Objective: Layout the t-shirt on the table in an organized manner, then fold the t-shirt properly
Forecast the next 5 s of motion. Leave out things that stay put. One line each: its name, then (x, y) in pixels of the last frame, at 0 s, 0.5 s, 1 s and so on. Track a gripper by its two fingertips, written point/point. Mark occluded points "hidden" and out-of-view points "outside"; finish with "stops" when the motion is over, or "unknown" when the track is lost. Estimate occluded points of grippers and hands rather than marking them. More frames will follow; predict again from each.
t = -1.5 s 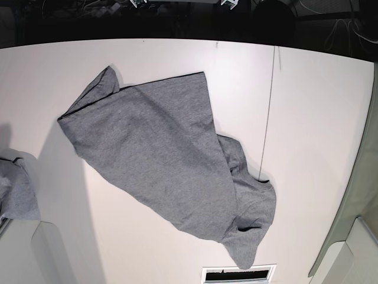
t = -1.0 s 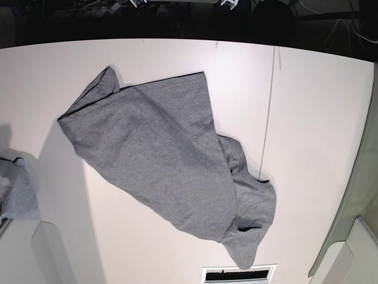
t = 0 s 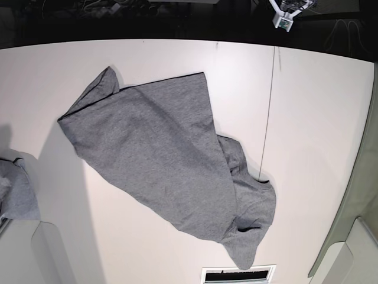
grey t-shirt: (176, 161) (176, 161) (176, 161) (177, 161) (177, 161) (177, 160) (202, 147) (203, 140) (201, 138) (201, 138) (204, 146)
robot's left gripper: (267, 8)/(259, 5) (296, 79)/(286, 74) (267, 124)/(252, 116) (255, 151)/(241, 149) (228, 155)/(221, 155) (261, 146)/(260, 146) (305, 139)/(304, 139) (320, 135)/(319, 135) (312, 130)/(312, 130) (314, 128)/(313, 128) (312, 123)/(311, 123)
robot's right gripper: outside (113, 31)/(98, 37) (96, 87)/(75, 89) (119, 89)/(97, 88) (117, 89)/(100, 89) (93, 109)/(92, 110) (44, 128)/(44, 128) (32, 157)/(11, 158) (110, 133)/(89, 135) (188, 62)/(170, 79) (197, 71)/(181, 87)

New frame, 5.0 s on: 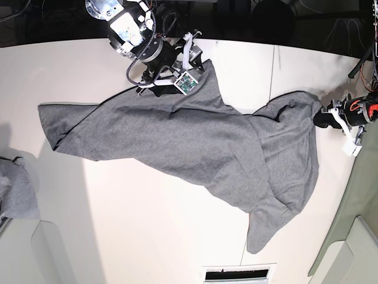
grey t-shirt: (204, 146) (197, 152) (190, 159) (179, 168) (188, 167) (193, 166) (194, 164) (194, 164) (192, 165) (171, 167) (175, 164)
robot's left gripper: (312, 123)/(311, 123) (312, 122)/(311, 122) (314, 120)/(313, 120) (314, 120)/(313, 120) (314, 120)/(313, 120) (319, 117)/(318, 117) (321, 111)/(316, 110) (320, 111)/(315, 110) (327, 137)/(327, 137) (324, 185)/(324, 184) (286, 161)/(279, 158)
robot's right gripper: (197, 71)/(181, 87) (185, 112)/(184, 112) (134, 221)/(133, 221) (82, 262)/(81, 262) (73, 241)/(48, 244) (87, 150)/(61, 152) (57, 112)/(37, 107) (57, 117)/(54, 116) (35, 142)/(34, 142) (7, 143)/(7, 143) (52, 174)/(51, 174)

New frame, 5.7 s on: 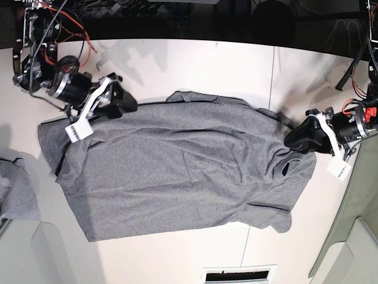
grey t-shirt: (175, 166) (175, 165) (175, 165) (181, 164) (187, 157) (189, 153) (191, 150) (191, 150) (193, 150) (196, 148) (196, 147)
robot's left gripper: (290, 144)/(281, 138) (299, 124)/(290, 118) (311, 118)/(302, 113) (332, 127)/(324, 123) (347, 135)/(338, 132) (317, 119)/(306, 113) (274, 93)/(261, 87) (266, 91)/(251, 85) (255, 89)/(253, 88) (291, 85)/(290, 84) (290, 76)/(289, 75)
robot's right gripper: (134, 111)/(121, 116) (191, 73)/(178, 82) (200, 102)/(195, 105) (240, 107)/(239, 108) (265, 131)/(264, 132) (234, 145)/(214, 158) (98, 151)/(80, 151) (109, 130)/(93, 128) (108, 128)/(93, 126) (86, 123)/(71, 124) (84, 164)/(68, 162)

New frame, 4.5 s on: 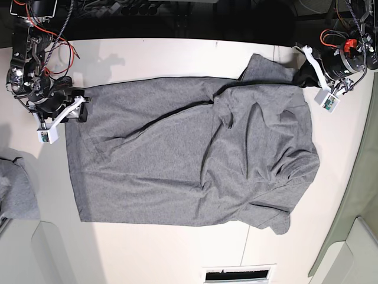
grey t-shirt: (196, 148) (196, 147) (196, 146) (195, 151) (193, 147) (189, 136) (188, 132) (187, 131) (187, 129) (188, 127) (187, 124)
robot's left gripper: (291, 85)/(290, 84) (290, 76)/(289, 75) (289, 75)/(288, 74) (303, 94)/(302, 93) (326, 85)/(325, 84) (315, 53)/(313, 51) (335, 99)/(325, 91) (293, 108)/(284, 100) (262, 44)/(254, 38) (297, 94)/(288, 88) (295, 68)/(287, 65)
robot's right gripper: (86, 123)/(71, 124) (84, 164)/(68, 162) (112, 163)/(98, 162) (107, 162)/(107, 162) (73, 116)/(72, 116) (52, 82)/(51, 82) (48, 142)/(34, 141) (99, 141)/(99, 141) (98, 141)/(98, 141) (103, 153)/(103, 153) (129, 146)/(128, 146)

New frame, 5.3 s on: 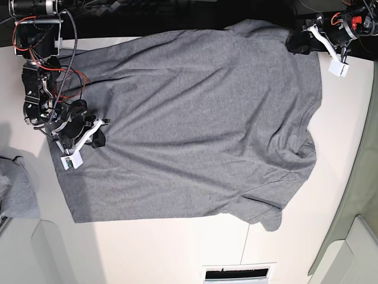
grey t-shirt: (185, 122) (178, 122) (176, 122) (174, 122) (174, 124) (175, 124) (176, 124) (176, 123) (176, 122) (176, 122) (173, 122)
robot's left gripper: (294, 52)/(286, 49) (302, 85)/(294, 82) (309, 173)/(299, 168) (296, 167)/(286, 162) (299, 173)/(290, 166) (307, 184)/(298, 178) (307, 146)/(299, 142) (304, 148)/(294, 145) (302, 126)/(292, 124) (315, 156)/(315, 156) (309, 156)/(305, 155)
robot's right gripper: (104, 144)/(104, 144) (100, 147)/(100, 147) (159, 160)/(159, 160) (253, 93)/(253, 93) (265, 63)/(264, 63) (259, 81)/(258, 81) (164, 155)/(164, 155) (149, 145)/(149, 146) (153, 147)/(153, 147) (137, 142)/(137, 142) (125, 143)/(124, 143)

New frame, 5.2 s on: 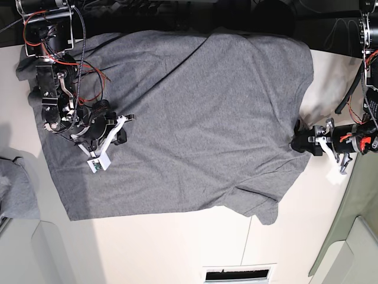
grey t-shirt: (171, 122) (171, 122) (183, 125) (184, 125) (184, 126) (187, 131) (190, 136) (189, 138) (186, 138) stops
robot's left gripper: (300, 147)/(290, 145) (298, 146)/(298, 146) (313, 174)/(313, 174) (305, 153)/(293, 147) (290, 113)/(288, 112) (290, 136)/(290, 136) (291, 169)/(291, 169) (321, 151)/(313, 148) (347, 90)/(340, 92) (314, 57)/(307, 59) (300, 63)/(292, 64)
robot's right gripper: (126, 144)/(126, 144) (125, 144)/(125, 144) (109, 159)/(109, 159) (108, 121)/(108, 121) (111, 110)/(111, 110) (110, 126)/(110, 126) (104, 159)/(104, 159) (71, 146)/(71, 146) (32, 97)/(23, 95) (34, 79)/(25, 77) (38, 81)/(27, 76)

